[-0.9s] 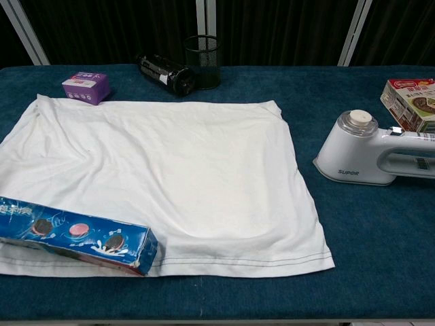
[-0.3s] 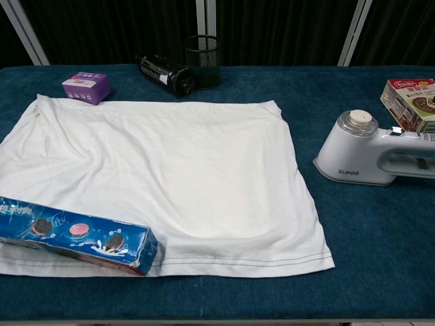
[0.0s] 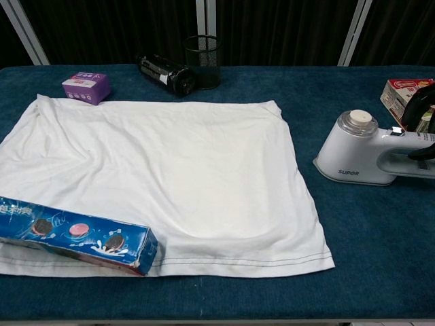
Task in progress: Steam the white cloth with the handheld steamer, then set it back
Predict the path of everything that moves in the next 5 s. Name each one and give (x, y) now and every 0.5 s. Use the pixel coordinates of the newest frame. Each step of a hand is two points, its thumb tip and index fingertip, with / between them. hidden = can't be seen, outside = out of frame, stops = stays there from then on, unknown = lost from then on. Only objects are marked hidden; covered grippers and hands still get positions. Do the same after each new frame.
white handheld steamer: (376, 152) (376, 152) (376, 153) (377, 154) (378, 151) (367, 139) (347, 83) (319, 78) (276, 109) (248, 137) (241, 175)
left robot hand: outside outside outside outside outside outside outside (48, 166)/(87, 144) (62, 173)/(99, 155) (74, 175)/(108, 159) (82, 173)/(114, 158)
right robot hand: (409, 156)/(404, 124) (399, 166)/(396, 132) (394, 174)/(395, 136) (392, 181)/(396, 140) (388, 181)/(397, 138) (374, 159)/(381, 123) (353, 101)/(358, 61) (321, 95)/(330, 57) (278, 123)/(280, 90) (251, 150)/(248, 119) (247, 189)/(239, 153)

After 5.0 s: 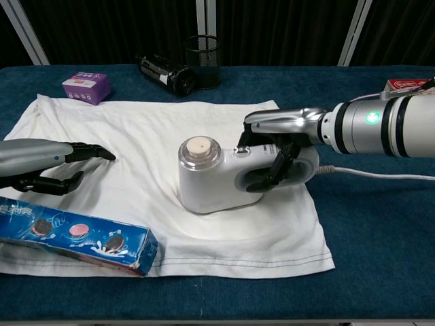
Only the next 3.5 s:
white handheld steamer: (241, 175) (254, 139) (253, 128) (280, 171) (317, 169) (352, 129) (358, 132) (358, 131)
left robot hand: (82, 173)/(114, 158) (84, 170)/(116, 155) (84, 170)/(116, 155) (84, 170)/(118, 154) (68, 148)/(102, 131) (43, 116)/(78, 98) outside outside
right robot hand: (247, 189)/(239, 153) (258, 154)/(255, 119) (254, 143)/(255, 112) (286, 187)/(279, 152) (325, 186)/(319, 148) (366, 151)/(364, 109) (395, 152)/(377, 96) (413, 142)/(384, 77)

